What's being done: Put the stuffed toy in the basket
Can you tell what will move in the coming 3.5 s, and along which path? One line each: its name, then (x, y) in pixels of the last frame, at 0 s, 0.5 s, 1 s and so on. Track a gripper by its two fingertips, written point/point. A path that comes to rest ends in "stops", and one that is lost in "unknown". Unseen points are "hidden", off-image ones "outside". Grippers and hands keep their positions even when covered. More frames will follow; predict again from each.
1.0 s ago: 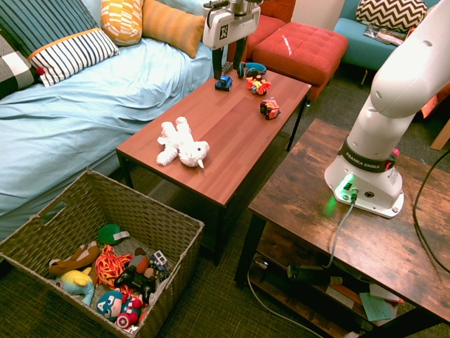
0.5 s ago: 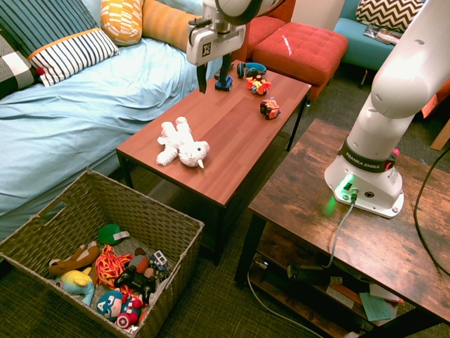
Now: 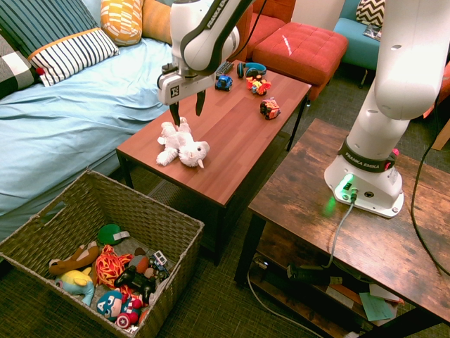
white stuffed unicorn: (182, 145) (182, 145) (182, 146) (175, 139) (169, 132) (129, 158) (120, 202) (124, 217)
robot gripper: (178, 126)/(198, 115) (174, 152)/(194, 141) (176, 156)/(195, 144) (172, 145)/(185, 136) (168, 133)/(176, 127) (130, 159)/(138, 153) (120, 202)/(127, 195) (123, 217)/(131, 210)

